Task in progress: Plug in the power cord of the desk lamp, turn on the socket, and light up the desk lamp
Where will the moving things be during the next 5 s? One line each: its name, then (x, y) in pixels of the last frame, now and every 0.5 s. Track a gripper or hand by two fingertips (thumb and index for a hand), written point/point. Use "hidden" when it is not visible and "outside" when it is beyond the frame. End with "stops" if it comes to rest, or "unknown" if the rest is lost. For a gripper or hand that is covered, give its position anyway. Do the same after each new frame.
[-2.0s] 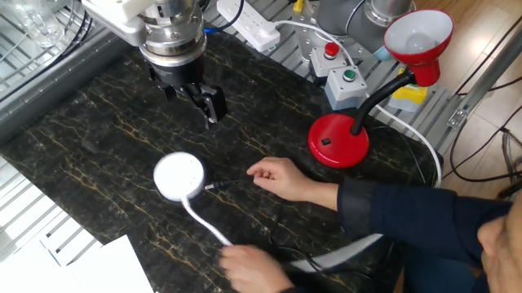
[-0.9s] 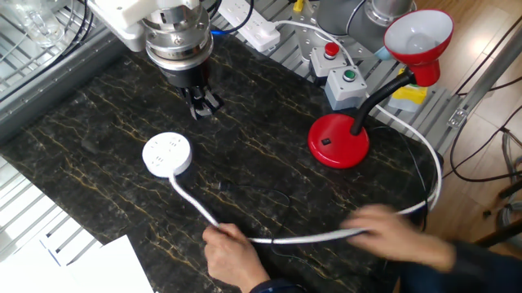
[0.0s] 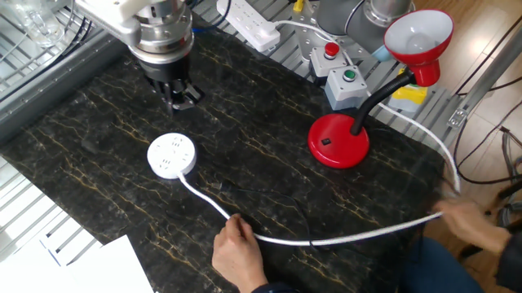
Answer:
round white power socket: (172, 155) (167, 154) (162, 157) stops
black lamp cord plug: (225, 186) (225, 186) (223, 186) (223, 186) (214, 179) (246, 173) (255, 175) (245, 230) (233, 232) (232, 246) (241, 237)
black two-finger gripper: (175, 112)/(170, 109) (162, 113)/(157, 109) (176, 120)/(171, 116) (188, 116)/(183, 112) (186, 101)/(181, 98) (184, 108)/(179, 105) (195, 131)/(190, 128) (202, 148)/(196, 145) (208, 155)/(202, 152) (215, 160)/(210, 156) (219, 164)/(213, 160)
hand on the left: (242, 219)/(234, 215) (215, 226)/(209, 221) (200, 246)/(175, 240) (189, 247)/(165, 241) (199, 238)/(180, 234) (208, 234)/(190, 232) (223, 229)/(210, 227) (254, 218)/(247, 215) (244, 220)/(239, 213) (242, 243)/(242, 234) (228, 221)/(250, 227)
hand on the right: (440, 213)/(435, 203) (446, 212)/(432, 199) (339, 189)/(329, 174) (305, 222)/(289, 216) (261, 245)/(253, 236) (257, 187)/(250, 173) (272, 162)/(263, 142) (267, 196)/(258, 193) (271, 207)/(268, 199) (273, 228)/(271, 243) (275, 231)/(265, 242)

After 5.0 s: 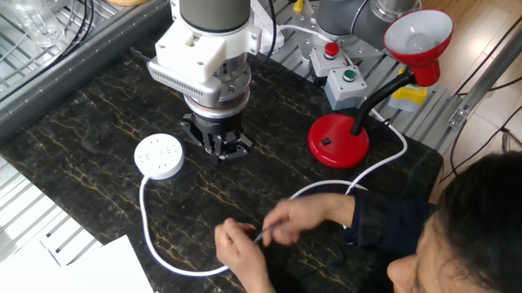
black lamp cord plug: (241, 237) (252, 222) (257, 210) (236, 194) (226, 193) (222, 176) (221, 158) (223, 155) (228, 159) (220, 160) (219, 160)
black two-finger gripper: (219, 164)/(213, 160) (216, 160)/(210, 156) (219, 159)/(214, 156) (231, 164)/(225, 161) (233, 168)/(226, 166) (236, 168)/(223, 163) (251, 159)/(214, 150) (253, 159)/(210, 147) (246, 159)/(208, 149) (241, 164)/(211, 154) (236, 167)/(213, 160)
hand on the left: (228, 221)/(250, 227) (241, 217)/(254, 211) (257, 214)/(264, 206) (225, 217)/(219, 216) (232, 216)/(226, 218) (234, 215)/(228, 218) (234, 215)/(228, 218) (235, 215)/(228, 218) (237, 215)/(231, 217) stops
hand on the right: (275, 231)/(265, 242) (269, 212)/(264, 215) (267, 199)/(262, 199) (276, 169)/(262, 164) (266, 168)/(252, 165) (265, 160)/(253, 142) (260, 125)/(253, 116) (259, 123)/(251, 116) (256, 125)/(247, 120) (248, 126)/(240, 113) (244, 127)/(237, 110)

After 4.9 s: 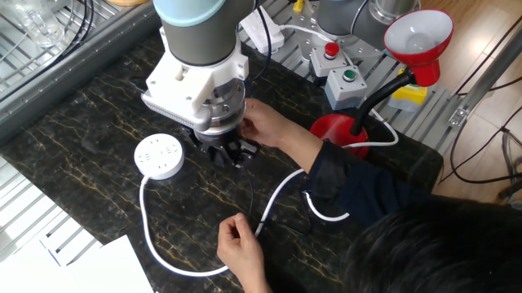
black lamp cord plug: (219, 160) (219, 162) (219, 165) (221, 165) (205, 156) (186, 151) (182, 154) (180, 159) (179, 164) (161, 152) (158, 147)
black two-finger gripper: (237, 167)/(213, 160) (232, 169)/(214, 162) (229, 170)/(215, 164) (228, 172)/(217, 166) (213, 161)/(200, 156) (194, 153)/(180, 151) (189, 157)/(175, 154) (186, 163)/(175, 159) (184, 169)/(174, 164) (165, 158)/(157, 151) (162, 153)/(154, 145)
hand on the left: (240, 214)/(232, 217) (240, 214)/(232, 217) (240, 214)/(232, 217) (239, 214)/(232, 217) (239, 214)/(231, 217) (240, 213)/(233, 217) (246, 213)/(237, 217) (252, 214)/(242, 217) (259, 214)/(247, 217) (255, 215)/(244, 218) (248, 223)/(234, 222)
hand on the right: (245, 126)/(237, 109) (243, 129)/(236, 111) (242, 131)/(235, 113) (243, 134)/(236, 117) (265, 170)/(259, 153) (271, 190)/(262, 175) (272, 190)/(262, 177) (272, 186)/(264, 175) (272, 182)/(266, 173) (273, 189)/(265, 181) (274, 196)/(267, 188)

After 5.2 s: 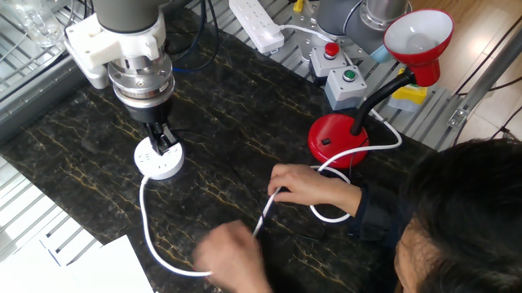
black lamp cord plug: (159, 146) (162, 141) (164, 141) (161, 136) (161, 135) (161, 134) (168, 145) (166, 149) (163, 149) (161, 147) (158, 147)
black two-finger gripper: (163, 151)/(155, 144) (166, 146)/(158, 139) (167, 146)/(160, 139) (165, 142)/(157, 134) (165, 140)/(156, 134) (168, 137)/(155, 134) (175, 146)/(161, 146) (173, 148)/(160, 151) (170, 147)/(157, 151) (168, 146)/(155, 149) (165, 146)/(152, 148)
hand on the left: (244, 227)/(228, 224) (186, 252)/(167, 264) (194, 251)/(173, 260) (207, 246)/(187, 254) (211, 244)/(192, 251) (203, 247)/(186, 258) (203, 247)/(186, 258) (196, 247)/(179, 254) (193, 246)/(175, 251) stops
hand on the right: (275, 198)/(269, 191) (279, 191)/(275, 185) (281, 181)/(278, 175) (281, 180)/(277, 173) (280, 179)/(276, 173) (278, 182)/(276, 175) (279, 181)/(275, 174) (281, 186)/(277, 179) stops

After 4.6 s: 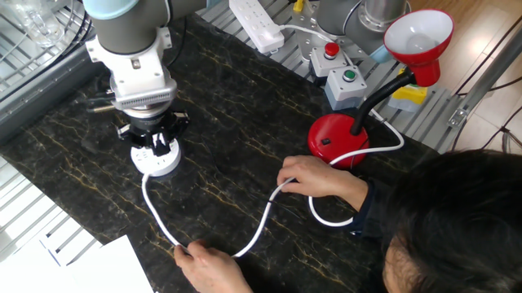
black lamp cord plug: (162, 147) (157, 146) (153, 146) (155, 148) (157, 151) (158, 153) (158, 153) (158, 153) (158, 153) (158, 156) (159, 160)
black two-finger gripper: (168, 146)/(155, 149) (164, 146)/(151, 148) (161, 146)/(147, 147) (162, 148)/(148, 150) (163, 151)/(150, 153) (165, 154)/(152, 155) (164, 154)/(151, 155) (164, 154)/(151, 155) (165, 154)/(152, 155) (165, 156)/(152, 158) (166, 159)/(153, 160)

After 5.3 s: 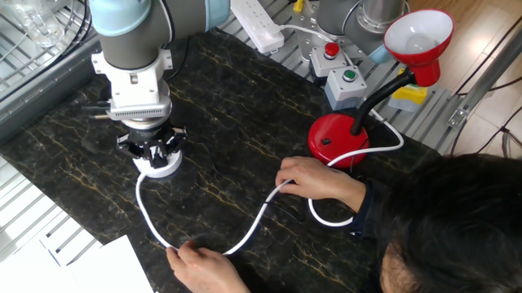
round white power socket: (157, 155) (147, 155) stops
black two-finger gripper: (166, 159)/(152, 160) (165, 155)/(135, 158) (144, 142)/(101, 145) (127, 136)/(104, 138) (129, 143)/(119, 144) (136, 150)/(130, 151) (142, 150)/(136, 151) (148, 151)/(143, 152) (149, 149)/(144, 150) (147, 145)/(142, 145) (146, 142)/(141, 142)
hand on the left: (184, 244)/(169, 249) (184, 244)/(170, 249) (213, 227)/(205, 236) (227, 225)/(218, 234) (237, 226)/(226, 234) (219, 231)/(208, 237) (206, 236)/(192, 241) stops

